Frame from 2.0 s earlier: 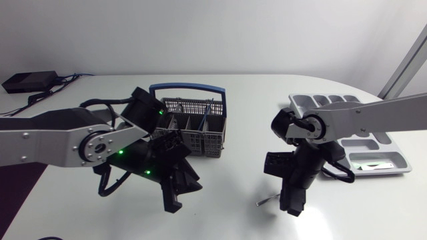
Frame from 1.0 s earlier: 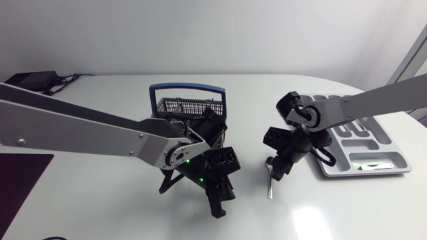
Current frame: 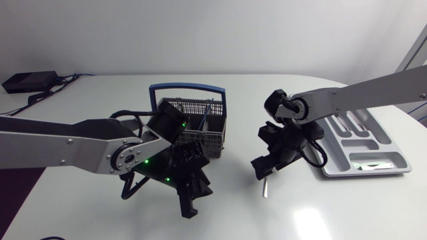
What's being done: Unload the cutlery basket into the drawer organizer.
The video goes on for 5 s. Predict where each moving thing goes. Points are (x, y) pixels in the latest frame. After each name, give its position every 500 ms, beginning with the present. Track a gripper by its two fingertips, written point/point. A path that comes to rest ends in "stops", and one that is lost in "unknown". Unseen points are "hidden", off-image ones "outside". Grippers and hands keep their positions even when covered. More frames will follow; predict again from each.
small metal spoon: (266, 177) (266, 177) (267, 177) (274, 178) (303, 170) (340, 155) (354, 160) (368, 164) (373, 166) stops
robot's left gripper: (210, 185)/(213, 195) (209, 184)/(212, 194) (208, 183)/(211, 193) (208, 184)/(210, 194) (205, 181)/(208, 191) (202, 179)/(205, 188) (202, 176)/(205, 186) (201, 176)/(204, 186) (201, 175)/(204, 185) (206, 139)/(211, 147) (207, 116)/(214, 122)
robot's right gripper: (258, 181)/(278, 171) (259, 178)/(279, 167) (265, 177)/(275, 171) (271, 177)/(272, 176) (294, 166)/(294, 166) (344, 159)/(344, 159) (380, 161)/(380, 161) (375, 170)/(375, 170) (377, 154)/(376, 131) (351, 138)/(355, 117) (319, 142)/(324, 119)

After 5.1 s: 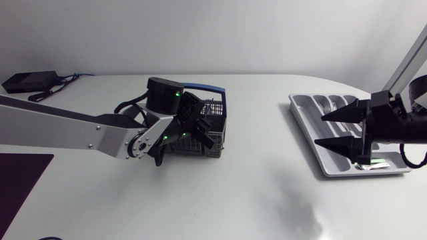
thin blue chopstick: (204, 120) hidden hidden (204, 120) hidden hidden hidden hidden (187, 98) (195, 95) (205, 96)
robot's left gripper: (206, 116)/(214, 121) (211, 105)/(219, 110) (211, 100)/(218, 104) (204, 101)/(211, 104) (210, 104)/(217, 108) (214, 99)/(217, 101) (211, 104)/(212, 104) (210, 96)/(210, 96) (197, 50)/(197, 50) (199, 49)/(199, 49) (209, 59)/(209, 59)
robot's right gripper: (313, 143)/(320, 120) (289, 131)/(306, 113) (274, 134)/(293, 119) (271, 137)/(291, 124) (271, 137)/(291, 124) (271, 140)/(290, 127) (268, 141)/(287, 127) (267, 147)/(286, 133) (261, 147)/(281, 129) (242, 115)/(262, 96) (209, 108)/(226, 96)

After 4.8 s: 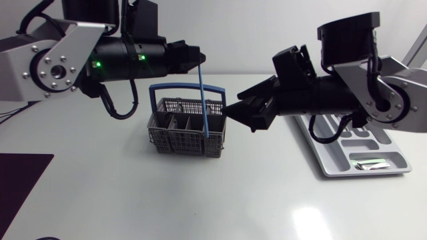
thin blue chopstick: (203, 95) (207, 98) (206, 98) (204, 99) (212, 104) (270, 108) (310, 119) (327, 134) (322, 143) (318, 143) (318, 143)
robot's left gripper: (206, 57)/(207, 57) (210, 57)/(210, 57) (209, 58)/(209, 58) (208, 58)/(208, 58) (193, 27)/(206, 22) (148, 15)/(163, 13) (151, 81)/(164, 88) (150, 105)/(162, 114) (153, 101)/(163, 113) (161, 113)/(168, 122) (165, 108)/(172, 117)
robot's right gripper: (219, 112)/(237, 97) (203, 109)/(217, 99) (203, 110)/(210, 106) (204, 115)/(205, 115) (203, 127)/(203, 127) (270, 124)/(271, 124) (323, 137)/(323, 137) (323, 144)/(326, 144) (315, 141)/(334, 138) (306, 142)/(328, 137) (301, 143)/(323, 138)

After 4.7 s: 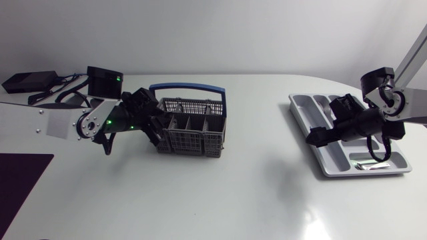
small metal spoon: (167, 129) (167, 129) (167, 129) (166, 127) (164, 125) (158, 115) (159, 106) (172, 119) (178, 139) (184, 162) (189, 184)
robot's left gripper: (164, 111)/(171, 120) (167, 107)/(173, 116) (169, 108)/(174, 115) (172, 109)/(174, 112) (170, 111)/(171, 111) (162, 88)/(163, 89) (153, 71)/(154, 72) (177, 88)/(178, 88) (188, 94)/(188, 94) (180, 95)/(182, 96) (161, 115)/(168, 121)
robot's right gripper: (304, 143)/(326, 138) (295, 141)/(317, 135) (265, 145)/(286, 134) (244, 151)/(264, 136) (239, 154)/(259, 139) (230, 160)/(249, 142) (223, 150)/(245, 128) (202, 135)/(225, 114) (184, 127)/(206, 111) (209, 151)/(226, 133) (204, 195)/(205, 166)

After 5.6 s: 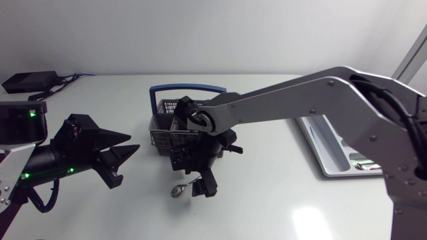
small metal spoon: (189, 184) (189, 184) (189, 185) (194, 192) (236, 182) (291, 168) (353, 156) (374, 159) (376, 163) stops
robot's left gripper: (132, 136)/(141, 146) (126, 141)/(135, 151) (125, 141)/(135, 151) (126, 144)/(135, 154) (131, 145)/(140, 156) (136, 145)/(146, 157) (140, 146)/(150, 158) (141, 144)/(151, 155) (128, 128)/(140, 137) (121, 112)/(132, 117) (137, 117)/(147, 122)
robot's right gripper: (195, 198)/(188, 175) (192, 193)/(186, 178) (189, 196)/(185, 187) (190, 193)/(190, 192) (219, 187)/(219, 187) (292, 171)/(292, 171) (355, 159)/(355, 159) (374, 161)/(374, 161) (373, 158)/(369, 137) (290, 144)/(295, 121) (240, 136)/(253, 121)

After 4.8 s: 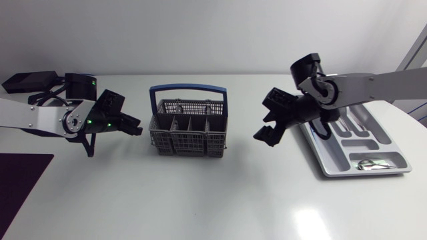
gray cutlery basket with blue handle: (189, 124) (189, 124) (195, 125) (199, 127) stops
robot's left gripper: (132, 117)/(142, 121) (146, 117)/(155, 122) (154, 117)/(163, 122) (154, 124)/(163, 130) (156, 126)/(166, 133) (153, 125)/(164, 132) (136, 116)/(156, 127) (117, 106)/(142, 118) (100, 102)/(129, 113) (82, 104)/(114, 117) (66, 113)/(102, 127)
robot's right gripper: (254, 139)/(265, 122) (230, 134)/(243, 120) (232, 136)/(246, 122) (236, 138)/(250, 124) (239, 135)/(254, 121) (238, 139)/(254, 123) (250, 138)/(267, 123) (276, 130)/(297, 116) (291, 121)/(316, 106) (311, 119)/(344, 105) (330, 122)/(371, 112)

